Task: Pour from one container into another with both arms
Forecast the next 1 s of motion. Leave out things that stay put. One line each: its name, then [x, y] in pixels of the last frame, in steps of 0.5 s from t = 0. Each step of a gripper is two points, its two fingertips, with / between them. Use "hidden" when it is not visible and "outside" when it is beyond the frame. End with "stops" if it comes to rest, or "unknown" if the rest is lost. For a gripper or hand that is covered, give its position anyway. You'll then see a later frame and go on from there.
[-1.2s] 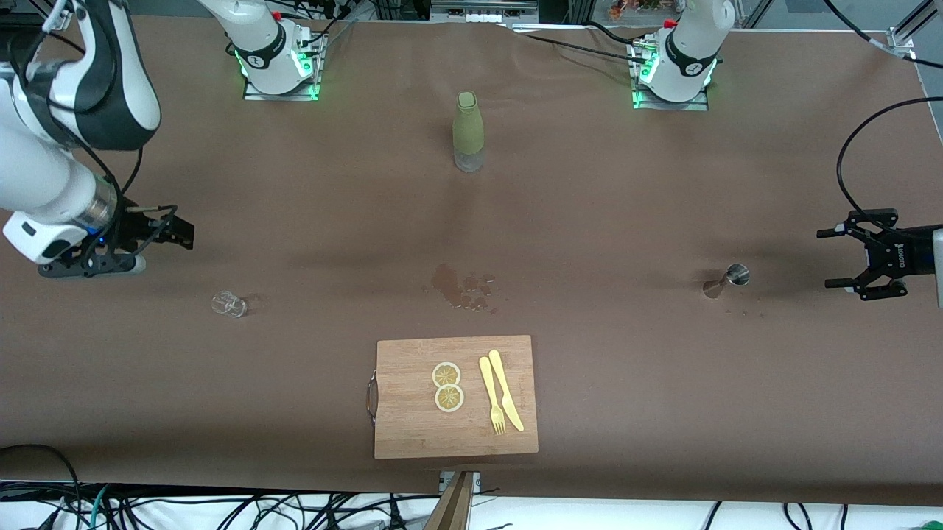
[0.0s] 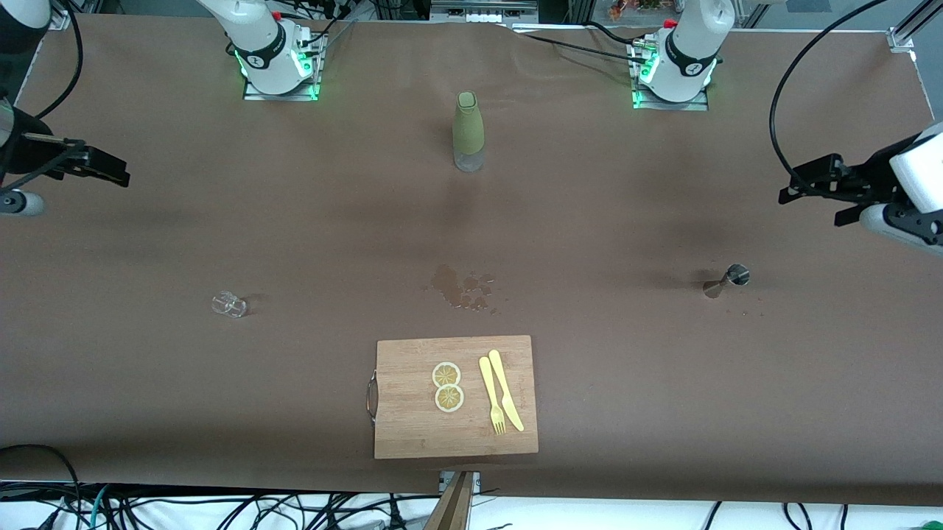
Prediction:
robot's left gripper: [782, 198]/[833, 219] [784, 162]/[846, 176] [794, 145]/[857, 153]

